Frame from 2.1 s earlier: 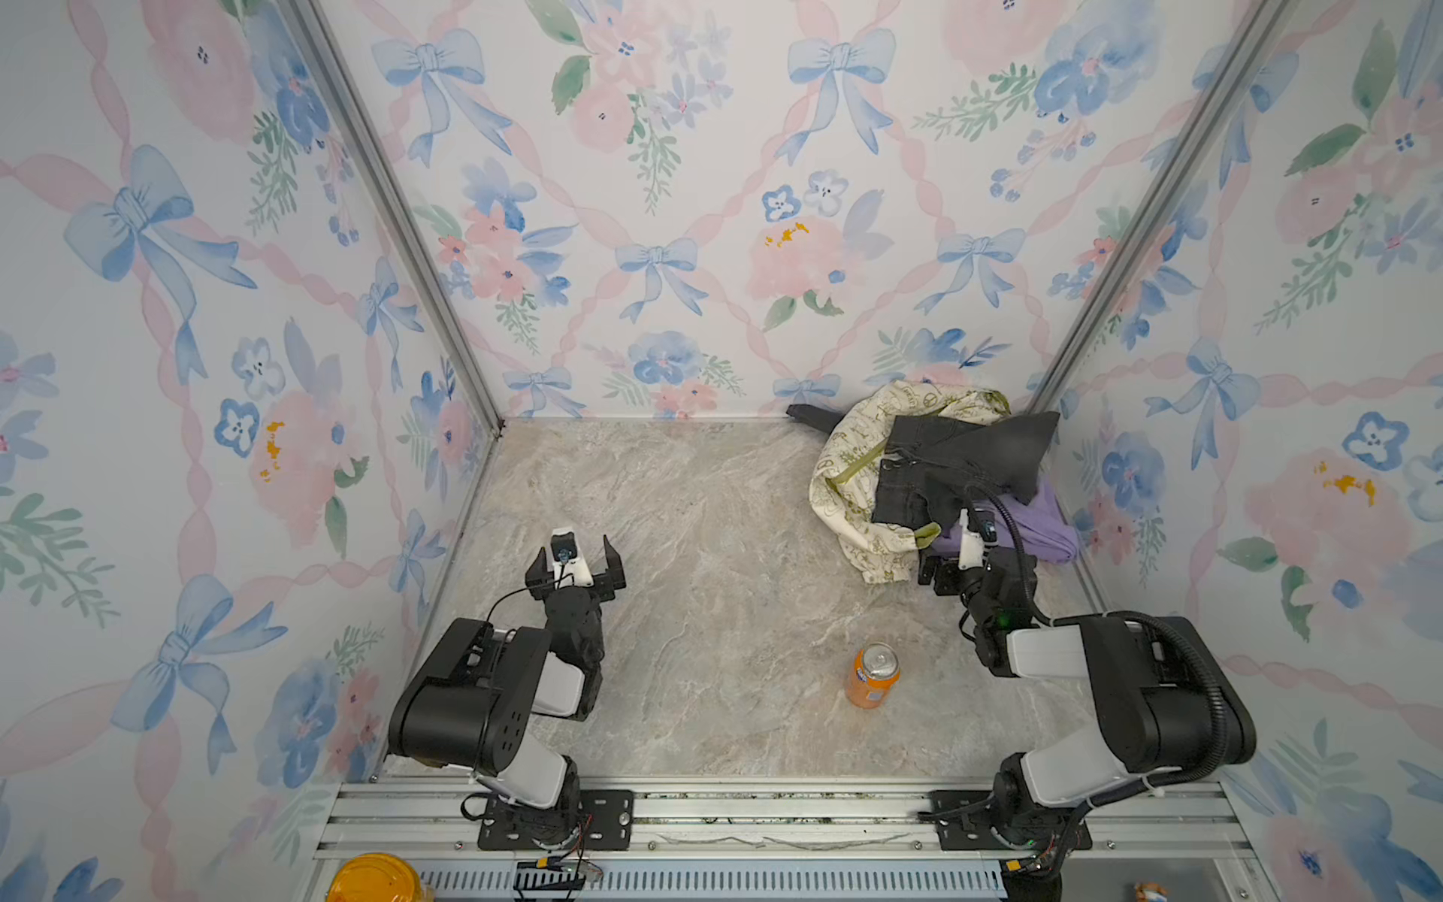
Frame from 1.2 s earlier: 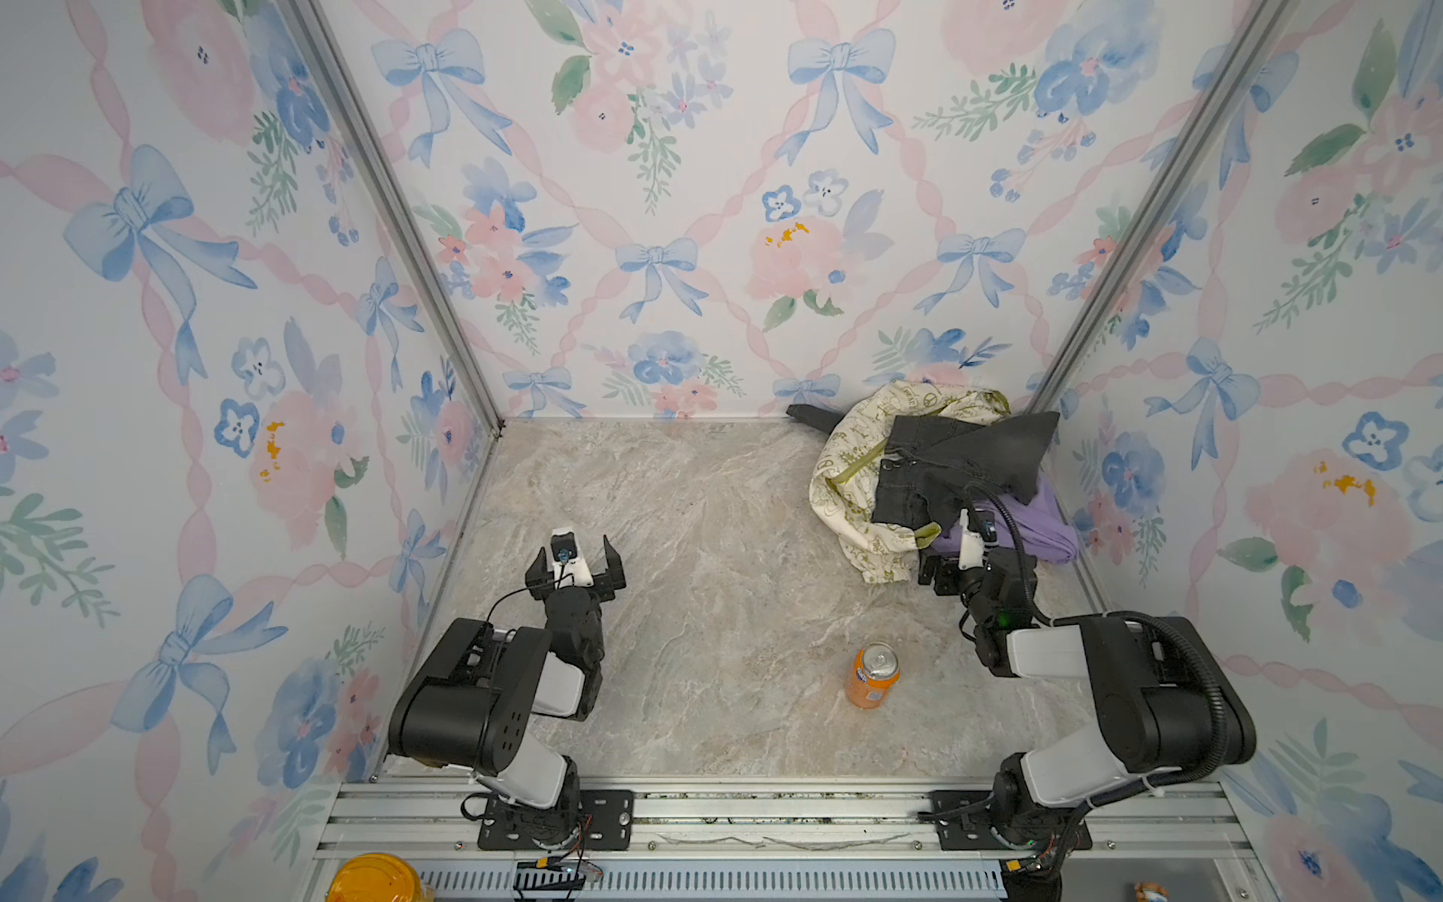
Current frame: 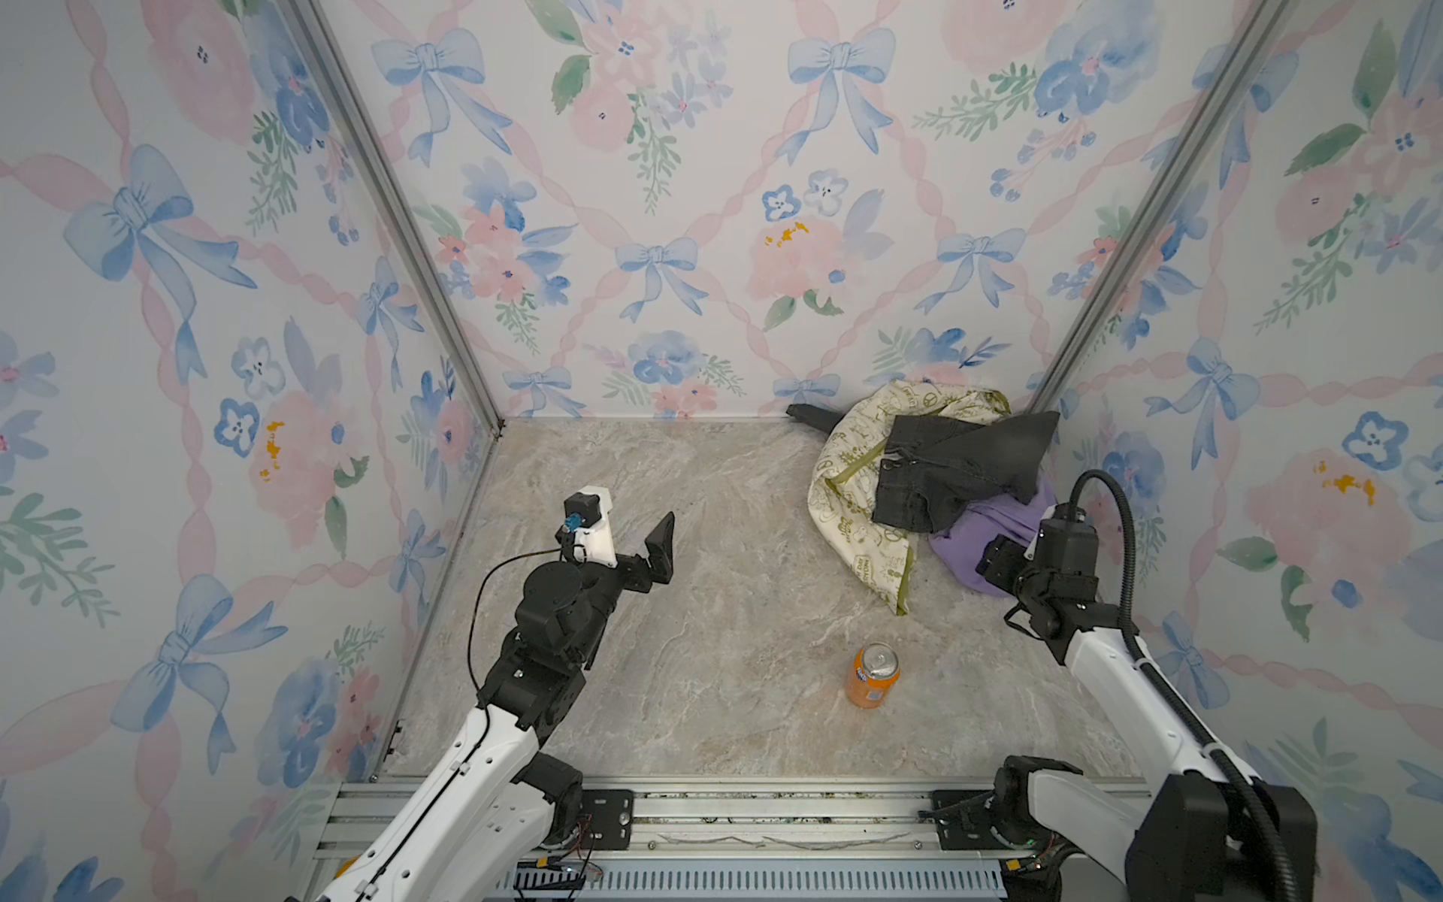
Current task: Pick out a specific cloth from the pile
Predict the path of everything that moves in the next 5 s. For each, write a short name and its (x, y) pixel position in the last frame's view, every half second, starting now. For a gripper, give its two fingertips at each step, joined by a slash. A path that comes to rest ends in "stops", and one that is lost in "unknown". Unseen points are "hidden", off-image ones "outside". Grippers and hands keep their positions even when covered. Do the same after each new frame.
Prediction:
purple cloth: (994, 534) (990, 534) (991, 530) (993, 518) (993, 524) (987, 537) (972, 517) (963, 466) (872, 518) (832, 544) (829, 548)
robot's left gripper: (608, 506)/(671, 516) (625, 527)/(684, 545) (619, 521)/(680, 538) (610, 530)/(672, 548) stops
robot's right gripper: (989, 547)/(1029, 568) (980, 541)/(998, 558) (979, 540)/(980, 541) (980, 496)/(981, 497) (982, 493)/(984, 494) (986, 465)/(988, 465) (1004, 405)/(1006, 406) (984, 332)/(985, 332) (794, 395)/(807, 390) (836, 479)/(878, 462) (861, 551)/(913, 540)

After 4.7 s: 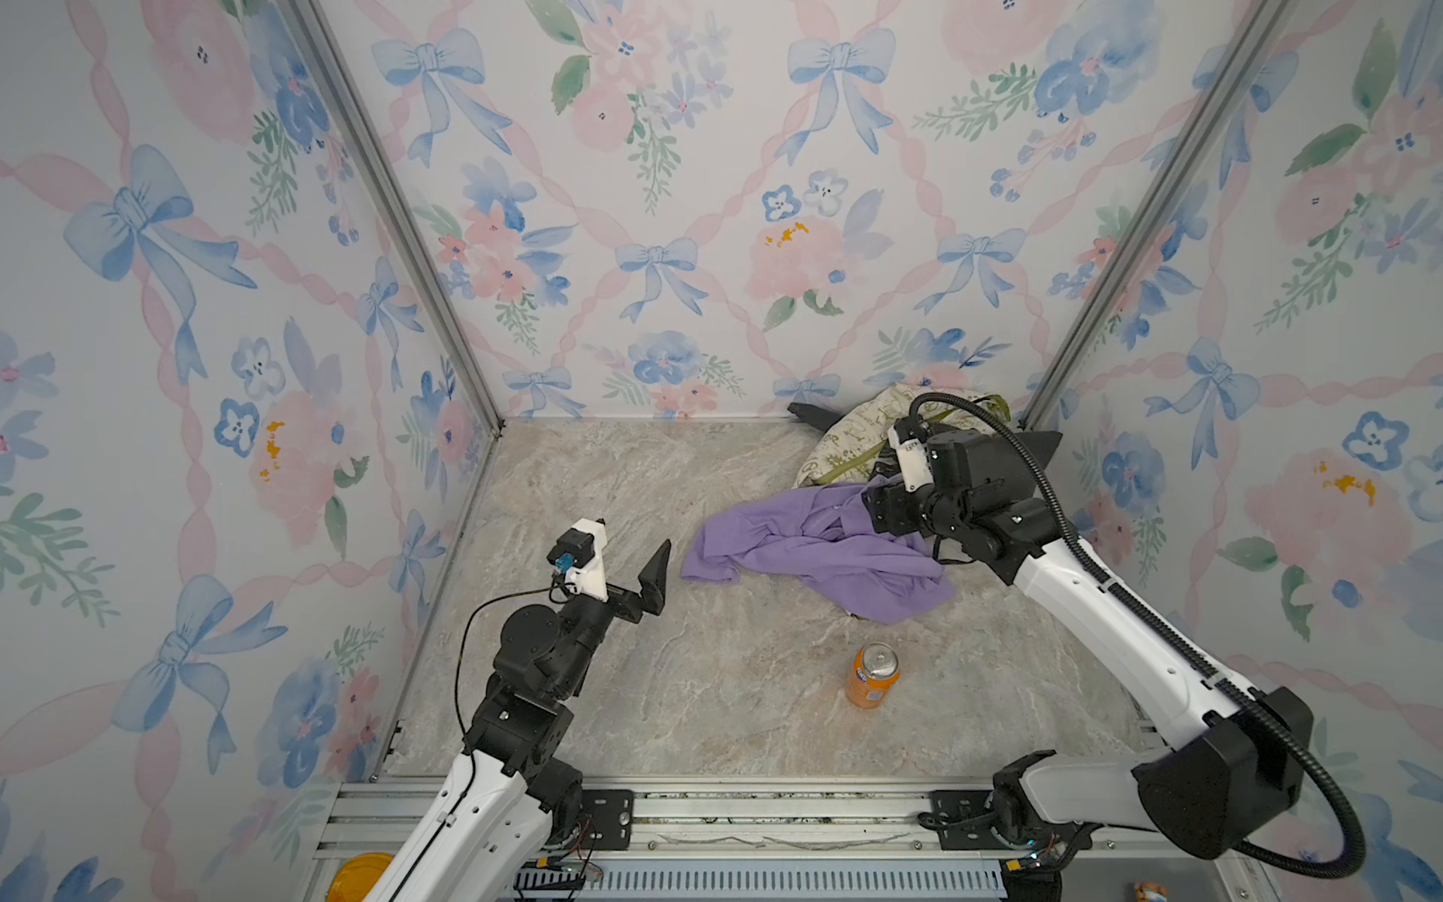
purple cloth: (827, 548) (830, 548) (833, 545) (838, 537) (822, 545) (808, 553) (756, 507) (684, 445) (634, 404) (642, 437) (654, 473)
robot's left gripper: (604, 522)/(667, 542) (604, 522)/(667, 542) (605, 522)/(668, 542) (651, 506)/(707, 536) (729, 484)/(775, 528) (775, 481)/(777, 483) (741, 432)/(743, 433) (668, 305)/(671, 306) (626, 248)/(630, 249) (605, 277)/(608, 278) (592, 442)/(595, 441)
robot's right gripper: (862, 498)/(909, 485) (862, 559)/(898, 552) (876, 524)/(878, 524) (849, 467)/(850, 466) (783, 463)/(785, 462) (764, 467)/(765, 466) (824, 452)/(867, 432) (850, 459)/(904, 443) (839, 465)/(890, 451) (850, 471)/(901, 455) (863, 496)/(915, 482)

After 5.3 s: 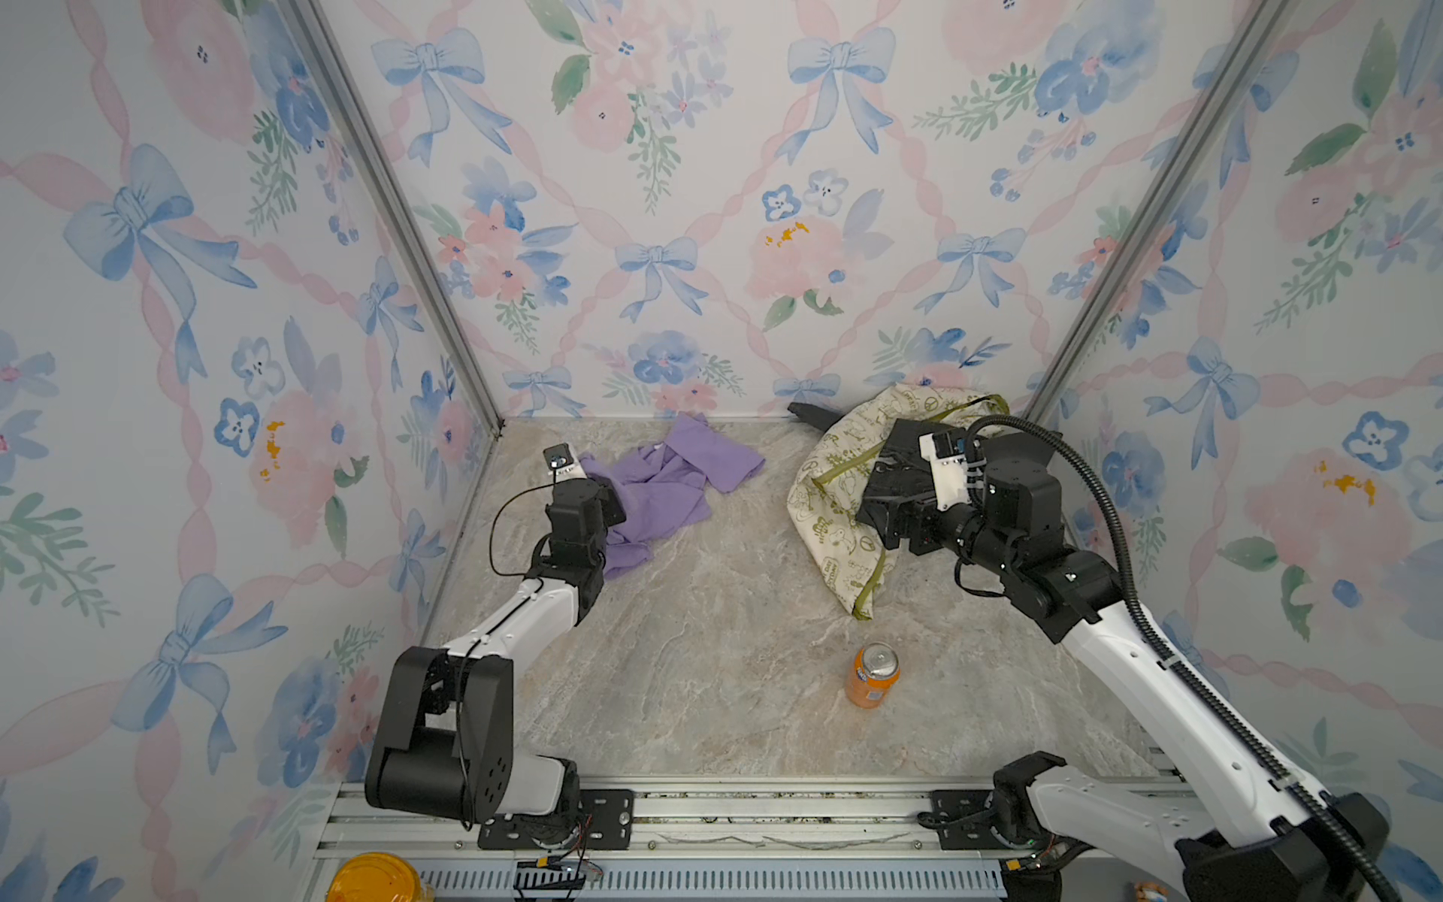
purple cloth: (658, 485) (656, 498) (652, 503) (649, 507) (649, 507) (647, 510) (645, 522) stops
robot's left gripper: (588, 479)/(590, 479) (598, 562)/(600, 561) (559, 560)/(601, 536) (577, 493)/(633, 472) (620, 514)/(669, 497) (622, 563)/(666, 544) (600, 550)/(648, 531) (534, 557)/(594, 533) (529, 578)/(590, 559) (546, 564)/(607, 553) (548, 550)/(608, 540)
robot's right gripper: (866, 502)/(917, 488) (869, 511)/(920, 499) (877, 511)/(929, 499) (878, 505)/(930, 494) (880, 506)/(932, 495) (880, 509)/(931, 499) (881, 516)/(933, 506) (934, 537)/(989, 543) (938, 561)/(993, 568) (924, 556)/(977, 558) (924, 539)/(977, 539)

